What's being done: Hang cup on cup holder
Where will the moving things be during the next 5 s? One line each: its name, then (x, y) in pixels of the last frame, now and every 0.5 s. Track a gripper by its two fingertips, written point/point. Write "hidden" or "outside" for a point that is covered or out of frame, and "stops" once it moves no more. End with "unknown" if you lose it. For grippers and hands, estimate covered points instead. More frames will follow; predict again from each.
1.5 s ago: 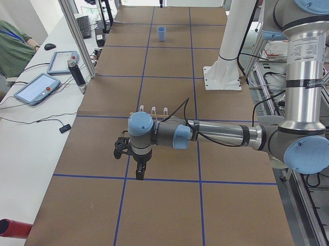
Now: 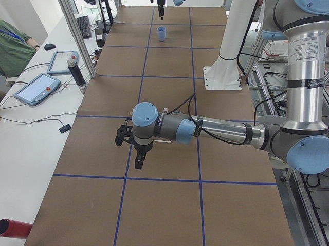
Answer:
light blue cup: (161, 34) (161, 34) (161, 34) (161, 33) (161, 31) (161, 29) (159, 26) (157, 22) (154, 19) (155, 16) (160, 13)
robot's left gripper: (140, 166)/(145, 149) (140, 166)/(146, 149) (140, 166)/(146, 149) (141, 166)/(146, 149) (141, 168)/(146, 150) (141, 167)/(146, 150) (137, 159)/(141, 142) (130, 140)/(134, 122) (130, 122)/(133, 104) (133, 104)/(134, 86) (139, 75)/(137, 58)
robot's right gripper: (162, 21)/(160, 18) (162, 24)/(160, 21) (162, 29)/(161, 25) (163, 31)/(162, 28) (162, 32)/(161, 31) (161, 29)/(161, 29) (160, 22)/(160, 22) (156, 18)/(155, 18) (154, 18)/(154, 18) (155, 17)/(155, 17) (159, 16)/(159, 16)

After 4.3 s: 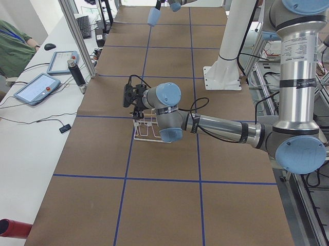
light blue cup: (153, 17) (158, 15) (163, 12) (168, 10) (173, 10) (178, 9) (180, 9) (182, 8) stops
robot's left gripper: (131, 113)/(133, 95) (134, 90)/(134, 73) (146, 62)/(144, 46) (160, 46)/(158, 31) (171, 36)/(168, 21) (177, 26)/(174, 11) (179, 25)/(176, 10) (182, 23)/(179, 8) (184, 22)/(181, 8) (185, 21)/(182, 8) (186, 20)/(183, 7)
robot's right gripper: (155, 18)/(155, 18) (156, 16)/(156, 16) (162, 15)/(162, 16) (169, 15)/(169, 15) (174, 17)/(174, 18) (179, 16)/(179, 16) (182, 13)/(182, 14) (183, 14)/(183, 15) stops

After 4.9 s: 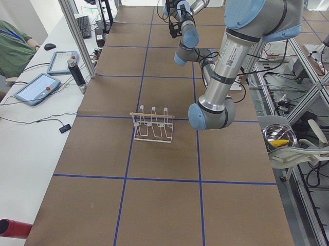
light blue cup: (184, 9) (184, 8) (184, 9) (183, 10) (178, 14) (165, 24) (152, 34) (142, 50) (134, 68) (140, 82) (142, 92)
robot's left gripper: (186, 20)/(183, 7) (185, 19)/(183, 8) (185, 20)/(183, 9) (185, 20)/(182, 9) (178, 24)/(176, 13) (168, 31)/(167, 19) (152, 41)/(152, 29) (137, 52)/(138, 42) (135, 71)/(137, 63) (140, 86)/(142, 79) (139, 95)/(141, 88)
robot's right gripper: (184, 16)/(184, 17) (186, 15)/(186, 16) (186, 14)/(187, 22) (182, 9)/(183, 23) (169, 9)/(169, 20) (152, 3)/(151, 11) outside outside outside (144, 2)/outside (147, 4)/outside

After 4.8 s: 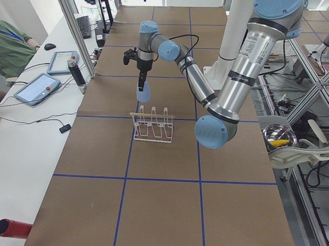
light blue cup: (143, 91) (141, 94) (138, 97) (137, 100) (138, 103) (139, 105) (140, 109) (142, 112) stops
robot's left gripper: (140, 92)/(142, 85) (137, 96)/(139, 89) (134, 98)/(136, 91) (134, 100)/(136, 93) (135, 101)/(137, 94) (136, 105)/(138, 98) (136, 106)/(139, 97) (128, 111)/(135, 102) (121, 137)/(130, 125) (124, 158)/(131, 143) (137, 177)/(142, 160)
robot's right gripper: (146, 3)/outside (147, 4)/outside (148, 5)/outside (148, 5)/outside (148, 5)/outside (148, 5)/outside (148, 5)/outside (151, 8)/(151, 2) (156, 10)/(156, 5) (158, 10)/(157, 6) (159, 9)/(159, 4)

